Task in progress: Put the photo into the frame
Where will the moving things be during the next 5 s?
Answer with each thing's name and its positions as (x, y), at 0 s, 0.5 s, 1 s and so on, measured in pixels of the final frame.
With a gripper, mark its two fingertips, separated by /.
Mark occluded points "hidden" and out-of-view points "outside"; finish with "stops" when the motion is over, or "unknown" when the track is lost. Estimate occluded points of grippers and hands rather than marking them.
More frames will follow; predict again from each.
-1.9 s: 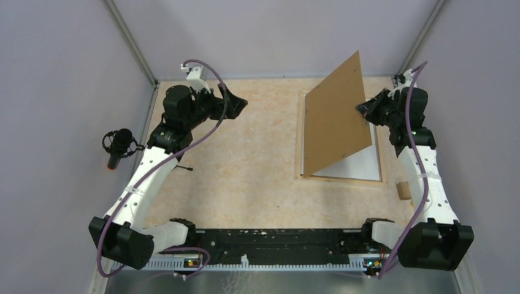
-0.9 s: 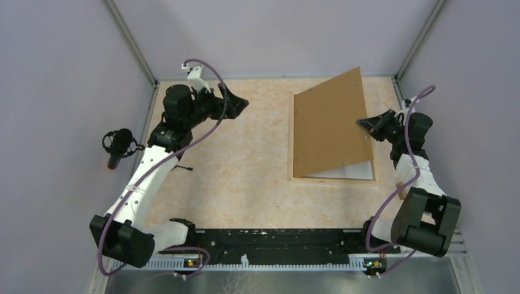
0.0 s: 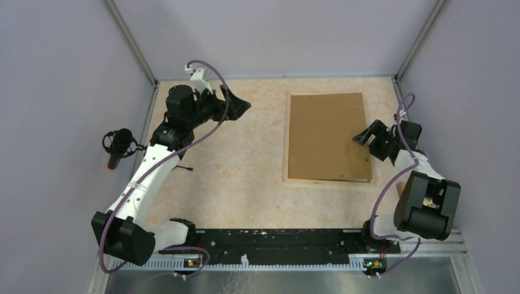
brown backing board: (327, 136) (327, 137) (327, 137) (327, 137) (327, 137) (327, 137) (327, 137) (326, 138) (319, 141) (311, 146) (304, 148)
light wooden picture frame: (327, 137) (327, 137) (327, 137) (327, 137) (327, 137) (327, 137) (327, 137) (326, 138) (319, 141) (311, 147) (304, 149)
robot's left gripper: (232, 104)/(249, 103) (232, 104)/(250, 104) (234, 105)/(251, 104) (235, 106)/(252, 105) (236, 106)/(253, 105) (252, 123)/(266, 119) (278, 157)/(291, 152) (279, 164)/(291, 157) (278, 167)/(289, 158) (264, 162)/(278, 151) (252, 156)/(268, 147)
robot's right gripper: (354, 139)/(366, 149) (358, 138)/(377, 150) (356, 142)/(372, 152) (353, 137)/(367, 147) (347, 138)/(361, 148) (343, 141)/(361, 151) (360, 142)/(378, 156) (357, 148)/(374, 161) (345, 151)/(363, 162) (330, 166)/(350, 175) (322, 177)/(343, 186)

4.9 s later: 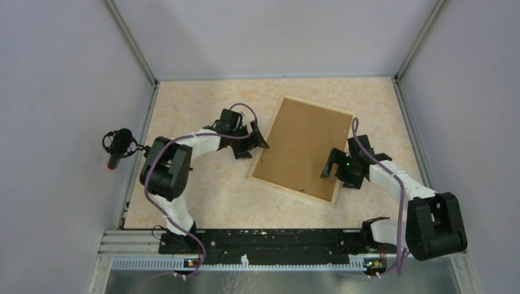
robot's right gripper: (322, 176)/(342, 185) (328, 184)/(340, 189) (330, 183)/(340, 185) (337, 183)/(340, 184) (337, 182)/(340, 183) (330, 167)/(352, 173) (338, 130)/(354, 140) (339, 125)/(352, 137) (341, 127)/(352, 137) (343, 129)/(349, 134) (343, 129)/(346, 131)

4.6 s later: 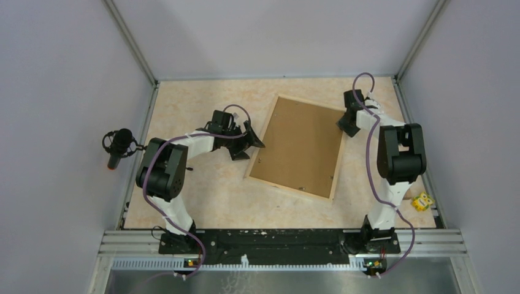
brown backing board: (299, 145) (299, 145) (299, 145) (299, 145) (299, 145) (301, 144) (311, 138) (299, 138) (292, 138) (292, 138) (295, 142)
light wooden picture frame: (299, 146) (299, 146) (299, 146) (299, 146) (299, 146) (301, 145) (311, 138) (299, 138) (292, 139) (292, 139) (295, 142)
robot's left gripper: (250, 156)/(264, 146) (251, 157)/(265, 146) (244, 139)/(263, 134) (267, 176)/(288, 169) (278, 204)/(291, 190) (289, 193)/(292, 186) (284, 177)/(287, 175) (255, 164)/(259, 164) (244, 158)/(248, 158) (243, 157)/(247, 157) (241, 158)/(252, 158)
robot's right gripper: (342, 129)/(347, 133) (344, 129)/(347, 131) (338, 130)/(350, 134) (333, 131)/(348, 138) (334, 137)/(349, 144) (336, 138)/(351, 146) (338, 138)/(352, 147) (337, 139)/(353, 148) (338, 138)/(359, 146) (336, 122)/(356, 127) (335, 132)/(350, 137)

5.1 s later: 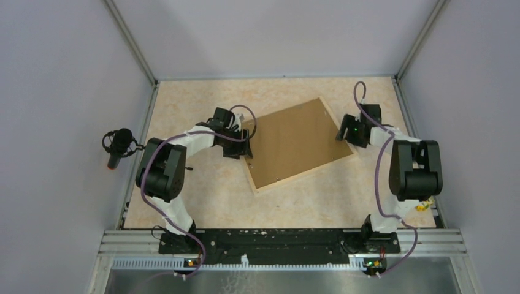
robot's left gripper: (240, 158)/(253, 157) (233, 152)/(252, 149) (237, 152)/(255, 148) (238, 152)/(256, 148) (239, 152)/(256, 148) (239, 152)/(256, 148) (239, 152)/(256, 148) (239, 152)/(256, 148) (240, 152)/(256, 148) (241, 151)/(258, 150) (275, 198)/(289, 187)
robot's right gripper: (336, 139)/(350, 143) (345, 138)/(367, 145) (338, 118)/(359, 126) (335, 124)/(355, 131) (331, 128)/(351, 133) (331, 126)/(349, 131) (333, 125)/(346, 129) (335, 126)/(342, 128) (337, 126)/(342, 127) (326, 124)/(344, 128) (325, 123)/(342, 128)

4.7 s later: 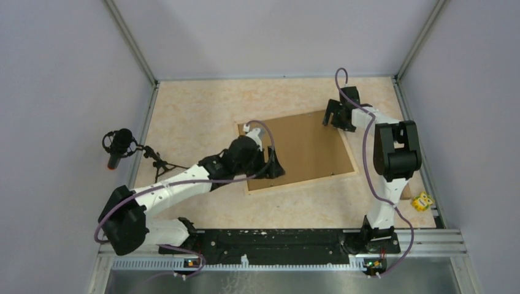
brown backing board: (295, 149) (295, 149) (294, 146) (295, 144) (289, 145) (277, 149) (272, 149) stops
light wooden picture frame: (295, 150) (295, 150) (294, 147) (295, 145) (289, 146) (277, 149) (272, 149) stops
robot's left gripper: (266, 171)/(283, 170) (277, 202)/(290, 187) (274, 190)/(282, 175) (265, 172)/(265, 172) (246, 158)/(246, 157) (229, 144)/(229, 144) (227, 140)/(227, 140) (227, 140)/(228, 140) (228, 140)/(228, 140) (228, 140)/(228, 140) (223, 139)/(235, 138)
robot's right gripper: (326, 124)/(343, 129) (325, 122)/(342, 127) (328, 124)/(345, 129) (332, 126)/(349, 132) (336, 127)/(355, 133) (327, 132)/(345, 136) (315, 146)/(333, 145) (314, 154)/(330, 152) (317, 154)/(329, 152) (317, 153)/(326, 152) (311, 146)/(329, 145)

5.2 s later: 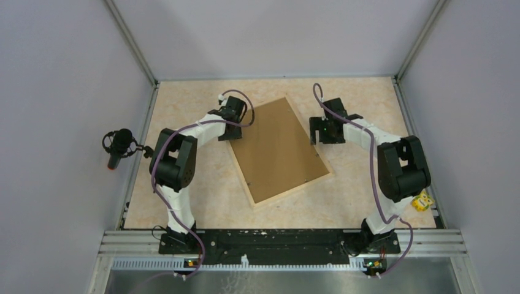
brown backing board: (272, 149) (272, 149) (272, 149) (285, 155) (289, 159) stops
light wooden picture frame: (272, 149) (272, 149) (272, 149) (285, 156) (289, 160) stops
robot's left gripper: (225, 139)/(235, 138) (227, 140)/(229, 139) (229, 139)/(229, 139) (240, 138)/(240, 138) (247, 139)/(247, 139) (247, 139)/(247, 139) (247, 139)/(247, 139) (247, 139)/(247, 139) (239, 140)/(251, 140) (230, 145)/(249, 142) (257, 216)/(274, 204)
robot's right gripper: (312, 143)/(331, 142) (306, 117)/(324, 120) (294, 114)/(313, 114) (296, 115)/(315, 114) (306, 125)/(325, 124) (311, 123)/(327, 124) (315, 125)/(326, 126) (321, 125)/(324, 126) (315, 124)/(326, 125) (317, 122)/(333, 125) (315, 128)/(331, 132)

